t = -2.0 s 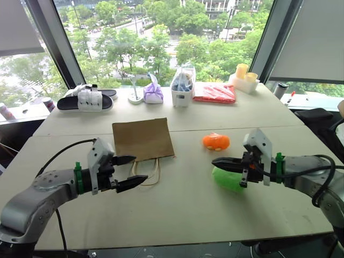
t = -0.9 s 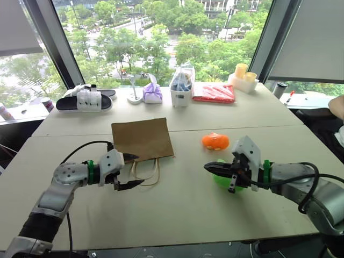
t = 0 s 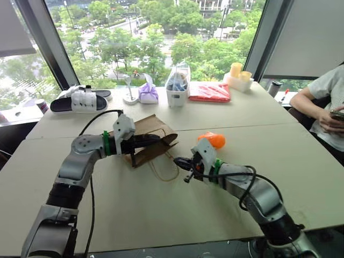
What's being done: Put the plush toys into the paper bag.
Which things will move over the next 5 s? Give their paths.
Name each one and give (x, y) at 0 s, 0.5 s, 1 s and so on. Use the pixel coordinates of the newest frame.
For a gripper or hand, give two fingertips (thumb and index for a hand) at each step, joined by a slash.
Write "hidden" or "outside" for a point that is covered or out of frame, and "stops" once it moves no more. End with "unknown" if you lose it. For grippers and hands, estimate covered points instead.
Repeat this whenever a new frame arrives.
brown paper bag: (145, 141) (146, 144) (145, 146) (146, 148) (152, 149) (153, 148) (153, 147) (151, 150) stops
green plush toy: hidden hidden hidden (224, 173) (225, 173) (214, 164) (199, 152) (168, 151) (154, 154) (151, 156) (151, 157)
left gripper: (161, 139)/(160, 137) (161, 131)/(160, 128) (157, 120)/(156, 118) (158, 115)/(156, 113) (165, 123)/(164, 121) (165, 123)/(164, 121) (163, 121)/(162, 120) (165, 121)/(164, 119) (166, 121)/(164, 120) (162, 123)/(160, 121) (162, 125)/(160, 123)
right gripper: (174, 161)/(175, 159) (165, 157)/(166, 155) (161, 158)/(162, 156) (164, 152)/(166, 150) (205, 174)/(218, 163) (204, 169)/(217, 159) (192, 158)/(202, 149) (160, 157)/(167, 148) (144, 159)/(154, 147) (181, 144)/(193, 131) (200, 142)/(211, 132)
human hand: (338, 110)/(343, 124) (332, 107)/(337, 120) (326, 105)/(330, 118) (326, 105)/(331, 117) (338, 108)/(341, 116) (339, 110)/(343, 118) (338, 112)/(343, 121) (335, 112)/(343, 122) (339, 112)/(343, 122) (335, 111)/(338, 120) (336, 119)/(342, 124)

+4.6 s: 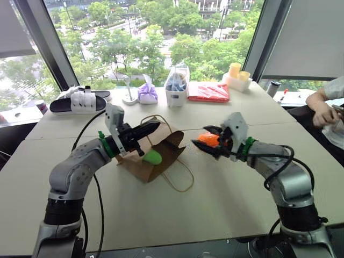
brown paper bag: (152, 152) (152, 152) (149, 152) (151, 152) (149, 152) (147, 152) (147, 152) (149, 152) (152, 149) (182, 156) (181, 157)
orange plush toy: (211, 141) (211, 138) (212, 135) (180, 155) (168, 149) hidden (158, 146) (160, 146) (163, 142) hidden hidden
left gripper: (161, 123)/(159, 121) (162, 125)/(160, 124) (161, 124)/(159, 122) (164, 120)/(162, 118) (167, 119)/(165, 117) (166, 119)/(164, 117) (163, 118)/(161, 117) (163, 117)/(162, 115) (163, 114)/(161, 113) (167, 111)/(166, 110) (163, 120)/(159, 115)
right gripper: (191, 141)/(203, 127) (203, 142)/(213, 133) (205, 140)/(214, 132) (174, 159)/(183, 151) (160, 148)/(169, 141) (159, 148)/(170, 137) (172, 160)/(183, 145) (183, 165)/(193, 156) (190, 153)/(192, 151) (195, 130)/(197, 128) (207, 124)/(214, 116)
human hand: (334, 110)/(336, 119) (336, 121)/(343, 126) (329, 121)/(340, 125) (332, 123)/(341, 126) (331, 122)/(341, 126) (328, 120)/(339, 124) (328, 120)/(338, 123) (329, 121)/(340, 125) (329, 123)/(340, 126) (331, 124)/(341, 128) outside

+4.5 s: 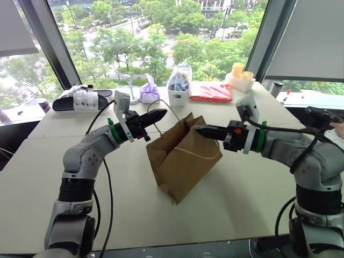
left gripper: (167, 111)/(166, 110) (163, 120)/(159, 115) (159, 129)/(152, 120) (162, 134)/(153, 126) (149, 153)/(142, 147) (163, 176)/(154, 160) (168, 183)/(157, 166) (172, 182)/(161, 166) (177, 182)/(165, 165) (181, 180)/(169, 163) (178, 173)/(169, 162)
right gripper: (195, 130)/(197, 128) (207, 124)/(214, 116) (219, 119)/(232, 104) (234, 123)/(250, 111) (231, 140)/(246, 128) (216, 164)/(218, 163) (230, 138)/(231, 137) (215, 148)/(217, 147) (201, 159)/(202, 157) (188, 167)/(189, 166) (187, 168)/(189, 166)
human hand: (331, 124)/(341, 128) outside outside outside outside (329, 132)/(339, 135) stops

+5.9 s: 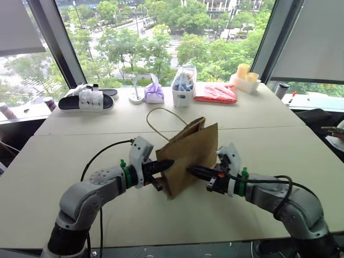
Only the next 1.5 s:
brown paper bag: (188, 156) (183, 150) (180, 147) (176, 143)
left gripper: (175, 161)/(170, 160) (166, 155)/(162, 148) (161, 152)/(156, 139) (151, 151)/(146, 134)
right gripper: (186, 169)/(188, 168) (210, 169)/(211, 167) (223, 169)/(224, 167) (228, 170)/(229, 169)

